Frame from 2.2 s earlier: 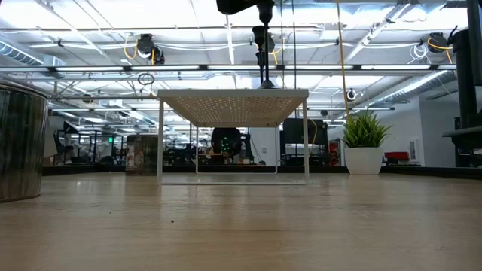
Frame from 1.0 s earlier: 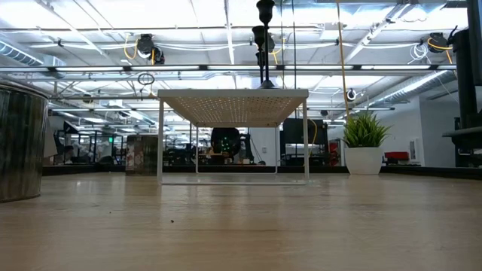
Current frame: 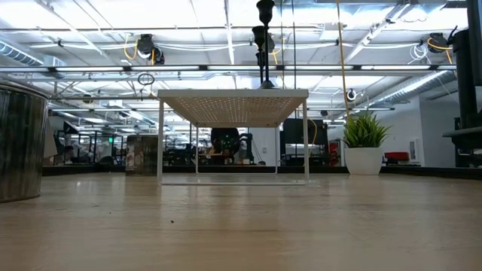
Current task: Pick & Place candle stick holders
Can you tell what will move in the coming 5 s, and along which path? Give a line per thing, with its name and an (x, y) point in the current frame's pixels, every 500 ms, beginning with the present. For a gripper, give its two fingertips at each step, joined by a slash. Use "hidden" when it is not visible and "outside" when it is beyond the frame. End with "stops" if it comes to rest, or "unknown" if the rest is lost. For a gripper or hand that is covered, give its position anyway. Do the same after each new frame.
mottled glass candle holder: hidden hidden hidden (194, 30) (203, 49) (208, 65) (212, 76) (217, 85) (221, 94) (216, 95) (213, 96)
robot's left gripper: outside outside outside (182, 49)/(206, 42) (200, 71)/(216, 56) (211, 79)/(224, 66) (214, 97)/(227, 87) (219, 108)/(232, 99) (218, 112)/(231, 103) (216, 118)/(230, 109) (220, 115)/(233, 105)
robot's right gripper: outside outside outside outside outside outside/(311, 7) (329, 29)/(341, 75) (332, 41)/(346, 84) stops

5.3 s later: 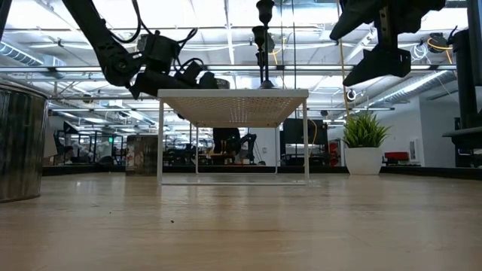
robot's left gripper: (221, 112)/(234, 102) (222, 107)/(235, 99) (217, 87)/(229, 79) (208, 57)/(219, 47) (179, 53)/(190, 43) (156, 66)/(168, 54) (144, 85)/(158, 71) (142, 101)/(157, 89) (135, 106)/(155, 98) (141, 100)/(161, 93) (130, 111)/(151, 105)
robot's right gripper: (333, 40)/(346, 83) (330, 35)/(343, 80) (330, 35)/(343, 80) (330, 35)/(343, 80) (341, 37)/(354, 85) (380, 77)/(393, 109) (395, 91)/(395, 96) (379, 58)/(379, 59) (374, 44)/(374, 44) stops

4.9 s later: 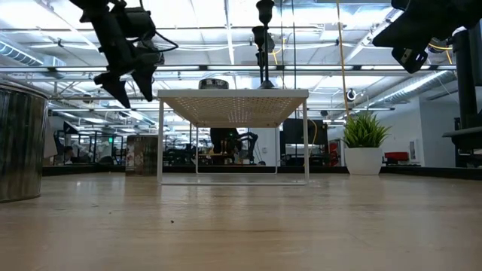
robot's left gripper: (130, 108)/(151, 101) (134, 129)/(154, 123) (133, 141)/(152, 137) (130, 138)/(145, 136) (138, 135)/(151, 130) (138, 135)/(152, 131) (141, 144)/(155, 141) (143, 144)/(157, 139) (147, 142)/(160, 136) (148, 141)/(161, 134) (150, 141)/(162, 131)

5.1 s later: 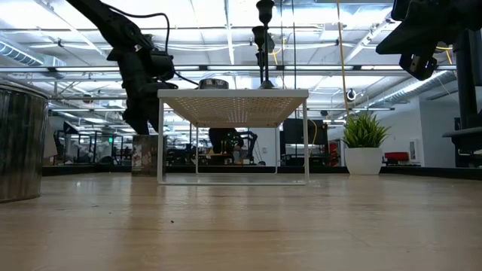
robot's left gripper: (149, 141)/(160, 132) (151, 141)/(161, 131) (154, 140)/(163, 129) (155, 133)/(164, 123) (150, 132)/(159, 128) (149, 132)/(159, 129) (152, 134)/(163, 132) (150, 146)/(161, 146) (149, 154)/(158, 155) (145, 151)/(153, 157) (146, 151)/(153, 157)

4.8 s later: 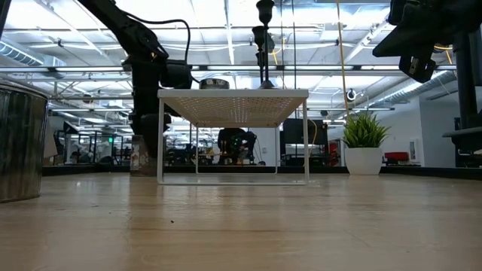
mottled glass candle holder: (148, 155) (149, 155) (151, 155) (149, 154) (141, 151) (139, 134) (126, 102) (138, 49) (158, 47) (178, 60) (198, 72)
robot's left gripper: (144, 151)/(153, 157) (150, 151)/(158, 156) (150, 152)/(158, 156) (148, 152)/(155, 155) (141, 147)/(150, 149) (142, 140)/(152, 139) (123, 108)/(138, 103) (136, 56)/(150, 40) (177, 52)/(192, 37) (193, 75)/(210, 67) (196, 80)/(214, 72)

